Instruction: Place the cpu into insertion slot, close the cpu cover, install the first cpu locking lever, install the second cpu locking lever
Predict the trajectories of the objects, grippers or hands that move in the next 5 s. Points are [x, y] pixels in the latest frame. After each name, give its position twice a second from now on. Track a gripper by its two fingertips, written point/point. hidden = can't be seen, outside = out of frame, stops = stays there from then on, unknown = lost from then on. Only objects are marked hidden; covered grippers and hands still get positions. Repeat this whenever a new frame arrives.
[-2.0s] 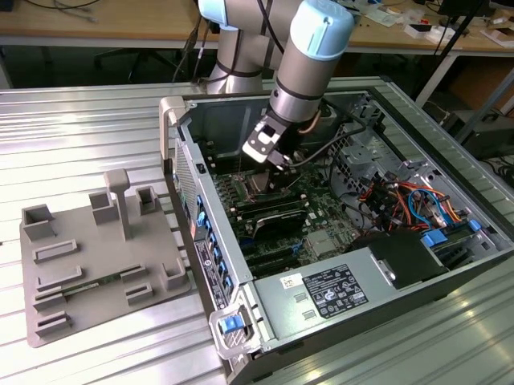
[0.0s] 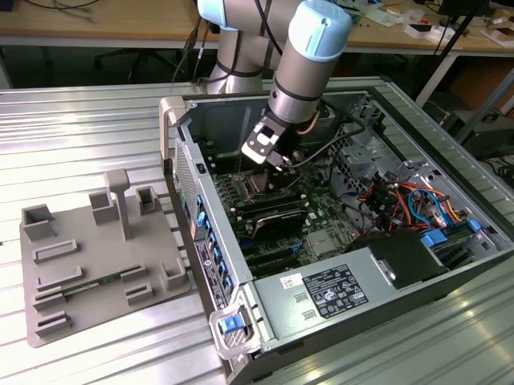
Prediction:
gripper: [268, 191]/[259, 174] [268, 191]/[258, 175] [268, 191]/[258, 175] [268, 191]/[258, 175] [268, 192]/[258, 175] [268, 192]/[258, 175] [268, 192]/[258, 175] [268, 187]/[259, 171] [264, 181]/[262, 177] stops

